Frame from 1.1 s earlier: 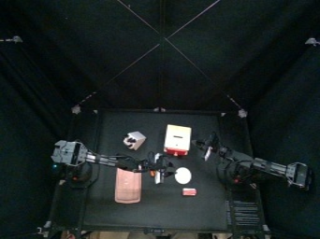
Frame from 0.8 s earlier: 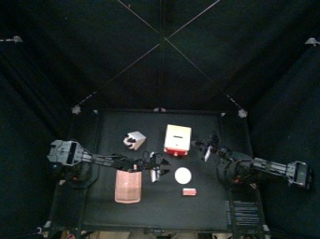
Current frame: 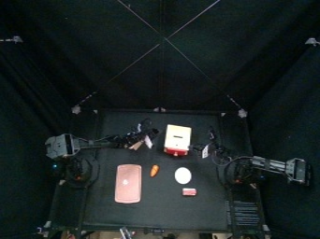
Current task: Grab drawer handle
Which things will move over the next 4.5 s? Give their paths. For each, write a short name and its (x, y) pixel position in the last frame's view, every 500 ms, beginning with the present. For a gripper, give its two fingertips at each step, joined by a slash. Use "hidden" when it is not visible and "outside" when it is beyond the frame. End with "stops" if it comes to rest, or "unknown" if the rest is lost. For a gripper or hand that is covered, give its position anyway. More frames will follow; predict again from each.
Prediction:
left gripper: (159, 132)/(157, 130) (159, 129)/(157, 127) (163, 130)/(161, 128) (167, 132)/(166, 129) (172, 133)/(170, 131) stops
right gripper: (189, 148)/(191, 145) (186, 152)/(190, 147) (189, 154)/(190, 149) (185, 158)/(187, 152) (182, 161)/(183, 155) (177, 163)/(178, 157) (174, 161)/(178, 156) (173, 158)/(179, 155) (173, 156)/(178, 155) (174, 155)/(178, 155)

